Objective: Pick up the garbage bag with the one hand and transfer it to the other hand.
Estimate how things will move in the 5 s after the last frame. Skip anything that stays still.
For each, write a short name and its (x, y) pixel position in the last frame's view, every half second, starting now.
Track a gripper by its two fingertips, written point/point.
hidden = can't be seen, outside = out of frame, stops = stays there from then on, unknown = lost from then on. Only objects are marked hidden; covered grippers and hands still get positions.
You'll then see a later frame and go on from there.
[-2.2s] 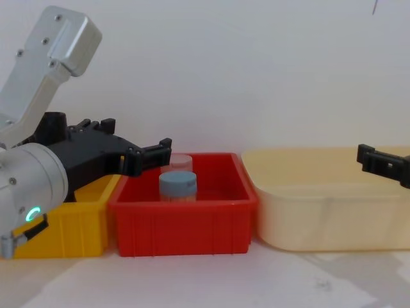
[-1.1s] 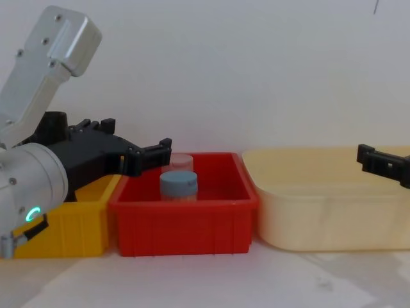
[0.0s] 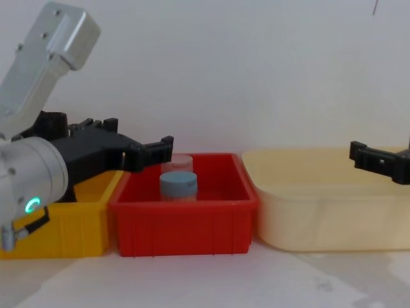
robot's left gripper: (125, 124)/(177, 145) (110, 78)/(163, 94) (19, 34)/(80, 48) outside/(13, 53) outside outside/(26, 103) (25, 116)/(66, 121) (42, 124)/(80, 130) (45, 130)/(83, 137) (53, 131)/(89, 139) (55, 131)/(91, 139)
robot's right gripper: (351, 151)/(408, 140) (310, 126)/(363, 115) (248, 107)/(301, 102) (191, 110)/(246, 107) (156, 123)/(212, 119) (153, 135)/(207, 131) (151, 139)/(204, 136) (142, 145)/(194, 142) (136, 152)/(188, 149) (129, 157)/(181, 153) (129, 161)/(179, 154)

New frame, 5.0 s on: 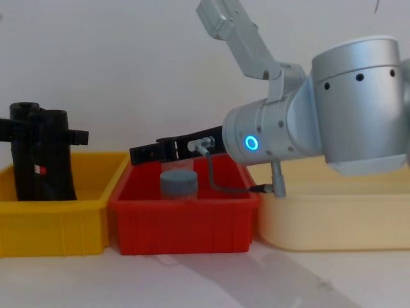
blue-lidded toothpick jar: (179, 203) (179, 203) (179, 203) (179, 203) (179, 203) (177, 203) (175, 203) (171, 203) (166, 203) stops
robot's left gripper: (55, 131)/(91, 139) (55, 132)/(91, 140) (55, 132)/(91, 140) (55, 131)/(91, 139) (55, 131)/(91, 140) (55, 131)/(91, 140) (55, 131)/(91, 140) (55, 131)/(91, 140) (55, 131)/(91, 140) (56, 132)/(91, 139) (64, 133)/(84, 138)
robot's right gripper: (129, 161)/(179, 154) (136, 168)/(185, 158) (149, 177)/(195, 165) (149, 183)/(196, 173) (146, 180)/(193, 172) (145, 180)/(192, 172) (139, 184)/(186, 175) (141, 184)/(177, 177) (143, 184)/(174, 178) stops

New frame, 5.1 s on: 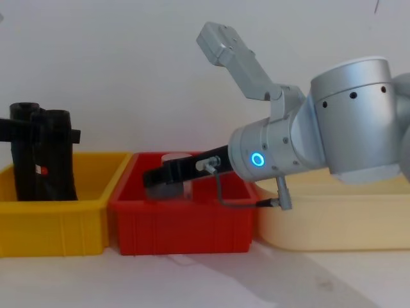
black garbage bag roll: (54, 173) (54, 173) (54, 166) (59, 112) (92, 55) (140, 37) (169, 43) (176, 43) stops
blue-lidded toothpick jar: (165, 203) (165, 203) (165, 197) (170, 141) (222, 103) (283, 101) (317, 108) (324, 117) (323, 142) (322, 170) (322, 182)
robot's left gripper: (64, 133)/(83, 138) (66, 134)/(80, 137) (66, 131)/(79, 134) (68, 82)/(82, 85) outside outside (177, 4)/(186, 3) (182, 3)/(191, 1) stops
robot's right gripper: (143, 184)/(174, 178) (143, 184)/(174, 178) (143, 183)/(174, 177) (144, 125)/(175, 123) (197, 53)/(228, 55) (270, 71)/(301, 71) (307, 74)/(337, 75) (310, 80)/(340, 82) (307, 118)/(337, 116) (302, 132)/(344, 127) (290, 129)/(334, 123)

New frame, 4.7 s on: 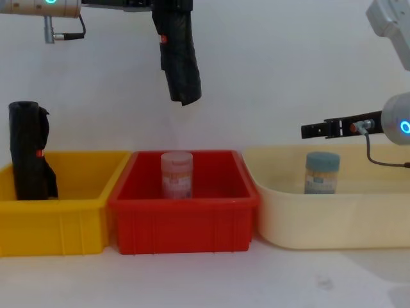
robot's right gripper: (301, 133)/(344, 128) (276, 120)/(321, 115) (206, 102)/(256, 99) (165, 96)/(217, 94) (158, 78)/(209, 76) (147, 66)/(197, 64) (139, 63)/(188, 60) (133, 63)/(182, 59) (136, 64)/(184, 60) (143, 64)/(177, 62) (147, 64)/(173, 62)

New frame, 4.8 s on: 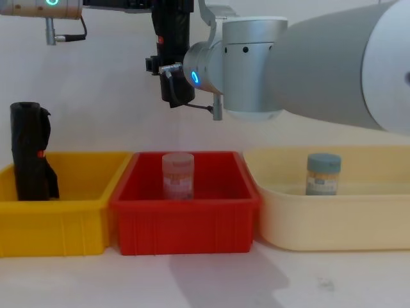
black garbage bag roll: (173, 44) (173, 44) (176, 41) (179, 39) (183, 36) (236, 27) (288, 18) (341, 10) (355, 35) (378, 105) (398, 188)
robot's left gripper: (184, 2)/(192, 1) (184, 2)/(192, 1) (184, 2)/(192, 1) (183, 2)/(195, 1) (178, 3)/(200, 0) stops
robot's right gripper: (147, 64)/(174, 62) (147, 64)/(173, 62) (147, 64)/(173, 62) (147, 64)/(173, 62) (156, 57)/(182, 56) (218, 39)/(244, 38) (276, 27)/(304, 25) (312, 28)/(341, 25) (329, 54)/(358, 49) (338, 72)/(375, 65) (335, 79)/(387, 69)

